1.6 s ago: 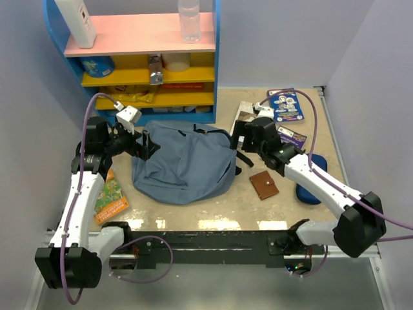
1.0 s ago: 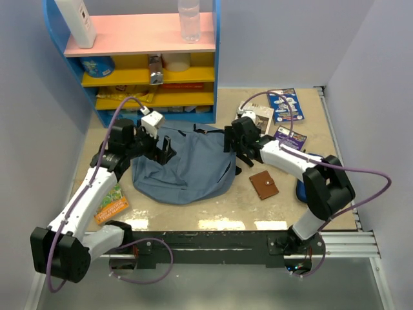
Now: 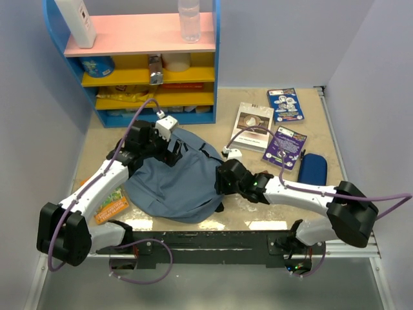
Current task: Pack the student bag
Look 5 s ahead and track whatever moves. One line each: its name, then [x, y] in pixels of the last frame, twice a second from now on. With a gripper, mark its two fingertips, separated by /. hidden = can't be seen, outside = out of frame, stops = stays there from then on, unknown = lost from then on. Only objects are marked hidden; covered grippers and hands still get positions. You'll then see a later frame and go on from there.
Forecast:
blue-grey backpack: [174, 175] [174, 175] [175, 174] [182, 172] stops
robot's left gripper: [164, 143]/[181, 155] [146, 136]/[165, 146] [130, 138]/[149, 148] [137, 148]/[150, 159] [140, 138]/[155, 153] [154, 139]/[168, 152] [156, 136]/[170, 150] [164, 126]/[177, 140] [169, 126]/[181, 141] [166, 125]/[178, 139] [166, 126]/[178, 140]
robot's right gripper: [216, 185]/[225, 184] [197, 163]/[207, 161] [197, 192]/[203, 191] [200, 177]/[210, 175] [182, 144]/[191, 140] [187, 146]/[194, 142] [189, 146]/[189, 146] [188, 147]/[188, 147] [186, 149]/[192, 146] [184, 152]/[190, 146] [185, 152]/[186, 150]

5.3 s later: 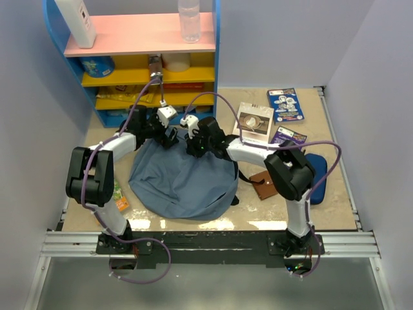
blue-grey backpack: [183, 174] [183, 175] [184, 176] [183, 176] [173, 188] [185, 186] [195, 184] stops
orange and green book: [105, 197] [105, 197] [105, 197] [105, 197] [98, 200] stops
robot's left gripper: [166, 126]/[178, 140] [180, 126]/[189, 142] [188, 138]/[191, 143] [190, 136]/[192, 140] [189, 135]/[192, 139] [178, 130]/[184, 136] [166, 128]/[173, 136] [192, 136]/[198, 145] [190, 146]/[196, 154] stops
robot's right gripper: [188, 151]/[188, 151] [189, 150]/[189, 150] [188, 158]/[188, 158] [175, 171]/[175, 171] [160, 186]/[160, 186] [183, 181]/[183, 181] [189, 174]/[189, 174] [188, 173]/[188, 173] [187, 173]/[187, 173] [185, 184]/[185, 184] [179, 202]/[180, 201]

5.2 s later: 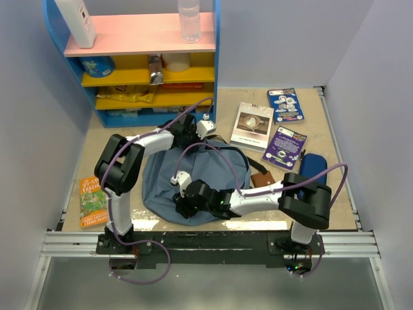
robot's left gripper: [193, 146]/[196, 150] [177, 140]/[183, 146] [174, 147]/[180, 154] [177, 158]/[178, 160] [175, 155]/[177, 159] [189, 147]/[197, 157] [184, 151]/[196, 166] [183, 159]/[194, 172] [183, 157]/[196, 171] [188, 162]/[190, 164] [189, 162]/[190, 163]
robot's right gripper: [176, 210]/[182, 203] [183, 181]/[193, 175] [189, 180]/[196, 177] [200, 179]/[201, 179] [207, 181]/[207, 181] [203, 183]/[203, 183] stops

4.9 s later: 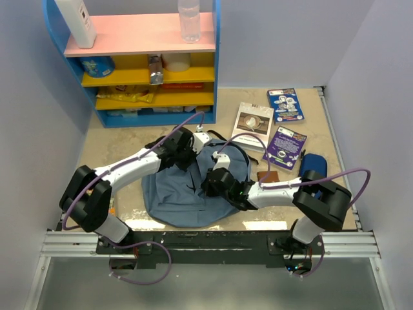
blue-grey backpack: [194, 182] [194, 183] [192, 183] [191, 182] [191, 182] [190, 182] [187, 182] [184, 181] [180, 181] stops
brown leather wallet: [268, 183] [268, 183] [268, 183] [268, 183] [265, 183] [260, 185] [253, 177] [246, 176] [239, 174] [232, 172] [228, 173]
robot's left gripper: [189, 162]/[190, 163] [188, 162]/[189, 163] [186, 160]/[186, 161] [185, 160]/[186, 161] [185, 160]/[185, 161] [184, 160]/[185, 161] [182, 160]/[183, 161] stops
robot's right gripper: [202, 185]/[202, 185] [205, 175]/[221, 174] [255, 172]/[275, 182] [271, 172]/[289, 185] [259, 172]/[276, 185] [254, 182]/[267, 192] [250, 171]/[260, 178] [247, 174]/[252, 178] [235, 171]/[242, 174] [230, 172]/[232, 172] [237, 171]/[238, 171]

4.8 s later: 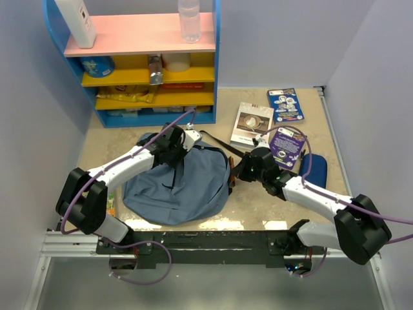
blue-grey backpack: [177, 180] [179, 179] [181, 179] [182, 178] [182, 178] [183, 180] [183, 180] [179, 179] [182, 181] [186, 183] [190, 185]
brown leather wallet: [232, 172] [220, 174] [208, 177] [200, 177] [196, 171] [192, 174] [189, 173] [184, 171] [182, 170] hidden hidden
robot's left gripper: [178, 161]/[179, 161] [181, 161]/[182, 162] [182, 155]/[183, 156] [182, 156]/[183, 157] [183, 156]/[183, 157] [183, 157]/[184, 158] [185, 160]/[185, 161] [183, 159]/[183, 160] [188, 158]/[189, 159] [192, 163]/[193, 164] [193, 162]/[196, 165]
robot's right gripper: [233, 172]/[233, 172] [245, 161]/[245, 161] [223, 169]/[223, 169] [201, 177]/[201, 177] [202, 170]/[202, 170] [198, 176]/[198, 176] [196, 171]/[196, 171] [189, 167]/[190, 168] [183, 164]/[183, 164] [188, 167]/[197, 169] [181, 183]/[190, 178]

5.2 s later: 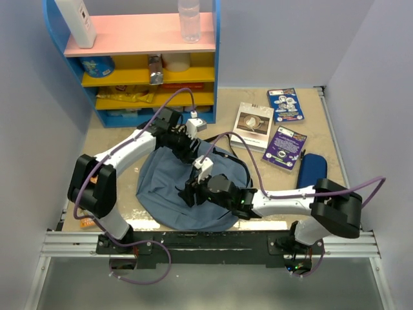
blue-grey backpack: [190, 185] [190, 184] [190, 184] [191, 179] [191, 173] [191, 168] [187, 168] [184, 168] [183, 168] [183, 167] [180, 170]
robot's left gripper: [191, 155]/[198, 162] [163, 130]/[176, 141] [158, 136]/[171, 146] [155, 138]/[168, 149] [138, 132]/[151, 141] [150, 166]/[156, 179] [163, 164]/[171, 180] [165, 162]/[173, 174] [169, 167]/[170, 169] [168, 164]/[169, 165] [165, 168]/[166, 169]
robot's right gripper: [179, 193]/[189, 185] [173, 192]/[184, 179] [175, 196]/[182, 185] [179, 185]/[179, 185] [159, 162]/[159, 162] [175, 153]/[175, 153] [170, 153]/[170, 153] [169, 150]/[169, 150] [168, 151]/[168, 151] [182, 143]/[183, 143] [198, 137]/[198, 137]

